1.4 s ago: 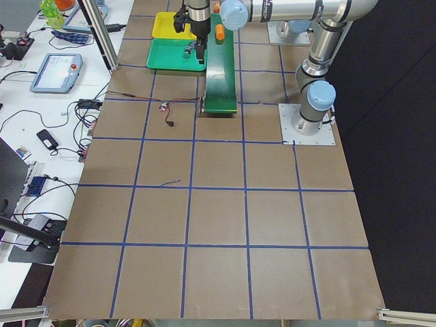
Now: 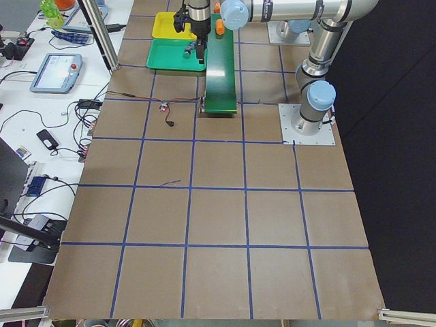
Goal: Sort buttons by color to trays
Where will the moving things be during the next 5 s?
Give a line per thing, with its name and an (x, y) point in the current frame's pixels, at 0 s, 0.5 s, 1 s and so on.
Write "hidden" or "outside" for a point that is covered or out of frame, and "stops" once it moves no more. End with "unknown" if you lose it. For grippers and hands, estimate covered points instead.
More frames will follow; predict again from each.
orange cylinder: (220, 27) (220, 25) (220, 24) (220, 22) (220, 21) (220, 19) (220, 18) (220, 16) (220, 14) stops

